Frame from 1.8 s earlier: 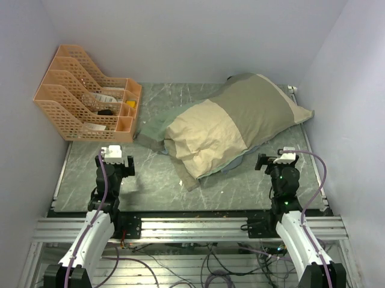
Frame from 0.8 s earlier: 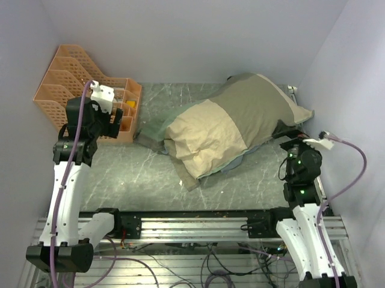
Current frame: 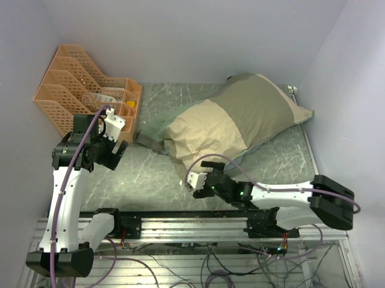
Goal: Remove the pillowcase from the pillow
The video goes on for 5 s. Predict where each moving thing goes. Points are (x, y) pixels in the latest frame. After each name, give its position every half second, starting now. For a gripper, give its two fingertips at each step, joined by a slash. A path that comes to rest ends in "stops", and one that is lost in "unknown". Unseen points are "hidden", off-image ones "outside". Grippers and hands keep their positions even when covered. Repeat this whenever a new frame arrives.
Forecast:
patchwork pillowcase: (223, 125) (223, 124) (214, 132) (195, 139) (174, 141) (166, 132) (146, 129) (134, 141) (135, 145) (148, 130) (157, 115)
robot's left gripper: (96, 149)/(117, 160) (96, 149)/(117, 160) (90, 149)/(112, 161) (94, 159)/(114, 177) (98, 148)/(115, 164) (106, 118)/(106, 118) (60, 64)/(60, 64) (69, 76)/(69, 76) (74, 73)/(74, 73) (89, 78)/(89, 78) (65, 110)/(97, 118)
robot's right gripper: (202, 182)/(208, 162) (201, 168)/(201, 163) (180, 157)/(181, 156) (152, 152)/(153, 150) (139, 137)/(140, 136) (140, 110)/(141, 109) (165, 78)/(175, 70) (162, 150)/(174, 125) (165, 196)/(173, 163) (154, 146)/(162, 135) (179, 93)/(180, 92)

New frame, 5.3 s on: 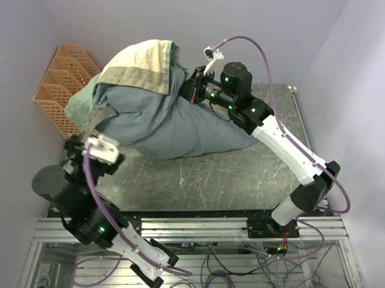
patchwork pillowcase: (159, 109) (156, 113) (156, 118) (156, 121) (156, 122) (157, 123) (157, 125) (158, 125) (159, 120) (161, 116) (161, 115)
robot's left gripper: (85, 130)/(114, 142) (116, 132)/(141, 147) (55, 131)/(82, 136) (63, 126)/(87, 142) (55, 101)/(73, 122) (136, 22)/(135, 31) (127, 39)/(156, 53) (124, 73)/(150, 90) (125, 72)/(150, 93) (142, 107)/(153, 125) (138, 98)/(138, 98)
robot's right gripper: (174, 88)/(175, 87) (166, 94)/(166, 94) (170, 104)/(171, 104) (168, 107)/(169, 107) (165, 110)/(166, 109) (169, 107)/(170, 106) (166, 110)/(166, 109) (163, 113)/(163, 112) (176, 97)/(176, 97) (176, 97)/(176, 97) (178, 101)/(178, 101)

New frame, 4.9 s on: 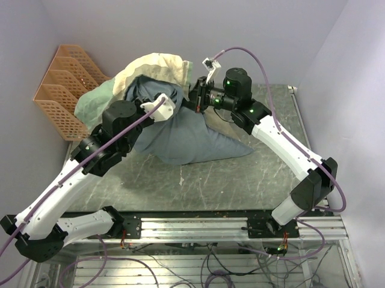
patchwork pillowcase: (161, 115) (160, 118) (160, 117) (158, 118) (158, 117) (158, 118) (157, 119) (152, 127) (148, 135) (163, 145) (165, 151)
white pillow: hidden (163, 123) (160, 122) (158, 123) (157, 122) (156, 122) (156, 123) (155, 131) (154, 140) (165, 149) (165, 153)
robot's left gripper: (139, 101)/(140, 102) (129, 62)/(129, 62) (125, 55)/(125, 55) (131, 64)/(131, 64) (129, 65)/(129, 65) (130, 71)/(130, 71) (127, 69)/(127, 69) (128, 81)/(128, 81) (120, 66)/(120, 66) (130, 77)/(130, 77) (138, 97)/(138, 97)
robot's right gripper: (178, 101)/(178, 101) (165, 116)/(165, 116) (191, 115)/(204, 103) (126, 138)/(138, 116) (152, 120)/(170, 103) (137, 112)/(156, 94) (133, 101)/(135, 99) (125, 134)/(126, 133) (130, 152)/(130, 150) (163, 163)/(163, 162) (163, 168)/(165, 161)

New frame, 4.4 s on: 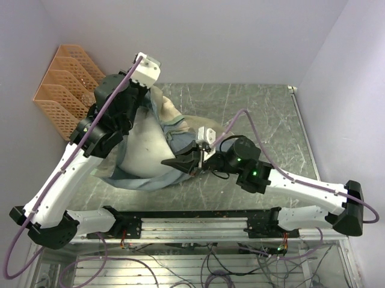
patchwork pillowcase: (162, 144) (164, 150) (166, 156) (167, 159) (167, 159) (168, 158) (168, 160) (168, 153) (169, 143) (170, 135) (170, 127)
white pillow: (165, 148) (165, 152) (165, 157) (166, 159) (167, 160) (168, 158) (169, 159) (174, 148) (177, 133) (174, 123) (171, 114)
robot's left gripper: (129, 76)/(129, 76) (136, 94)/(136, 94) (146, 116)/(146, 116) (152, 117)/(152, 117) (155, 120)/(155, 120) (157, 122)/(157, 122) (156, 125)/(156, 125) (133, 121)/(133, 121) (99, 71)/(127, 83) (93, 76)/(122, 92) (111, 90)/(130, 102)
robot's right gripper: (160, 164)/(161, 162) (167, 165)/(167, 163) (154, 171)/(161, 151) (133, 188)/(144, 166) (142, 161)/(161, 145) (144, 146)/(146, 145) (134, 176)/(135, 175) (164, 175)/(165, 173) (187, 97)/(188, 97) (171, 74)/(172, 74) (170, 76)/(171, 76)

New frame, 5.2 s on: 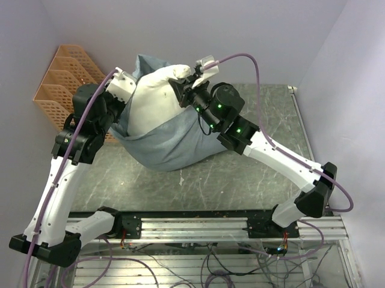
patchwork pillowcase: (171, 124) (178, 128) (185, 131) (185, 127) (183, 118) (180, 112) (164, 125) (162, 124) (162, 126) (162, 130) (162, 135)
white pillow: (170, 111) (178, 109) (185, 107) (186, 99) (182, 87) (178, 78) (167, 91) (165, 90) stops
robot's left gripper: (113, 97)/(117, 100) (103, 96)/(103, 96) (96, 102)/(108, 107) (97, 78)/(125, 95) (134, 90)/(151, 98) (133, 49)/(133, 49) (136, 57)/(136, 57) (137, 56)/(137, 56) (133, 59)/(133, 59) (130, 60)/(130, 60) (125, 59)/(125, 59)
robot's right gripper: (171, 79)/(172, 78) (195, 78)/(196, 77) (219, 79)/(220, 78) (219, 66)/(220, 66) (213, 67)/(214, 67) (218, 40)/(219, 39) (220, 58)/(231, 56) (159, 106)/(174, 91) (165, 111)/(166, 111) (167, 142)/(167, 142) (176, 163)/(189, 155)

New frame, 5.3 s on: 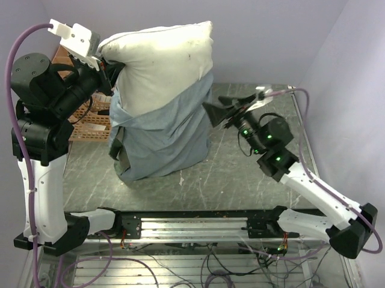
patchwork pillowcase: (162, 136) (162, 137) (162, 139) (163, 145) (164, 152) (159, 151) (157, 154) (156, 155) (156, 156) (156, 156) (158, 149)
white pillow: (162, 91) (162, 92) (163, 94) (164, 94) (166, 95) (164, 90) (164, 96) (166, 99) (167, 101) (169, 103) (184, 96)
robot's left gripper: (125, 62)/(125, 62) (126, 64)/(126, 64) (125, 67)/(125, 67) (122, 68)/(122, 68) (115, 63)/(115, 63) (114, 52)/(114, 52) (123, 61)/(123, 61) (132, 69)/(132, 69) (140, 77)/(140, 77) (142, 85)/(142, 85) (114, 96)/(135, 113)
robot's right gripper: (203, 103)/(217, 97) (203, 101)/(210, 100) (209, 105)/(209, 105) (213, 131)/(213, 131) (214, 146)/(215, 147) (202, 151)/(212, 152) (200, 78)/(219, 59) (169, 88)/(183, 59) (160, 89)/(171, 50) (152, 96)/(155, 73) (182, 65)/(183, 64)

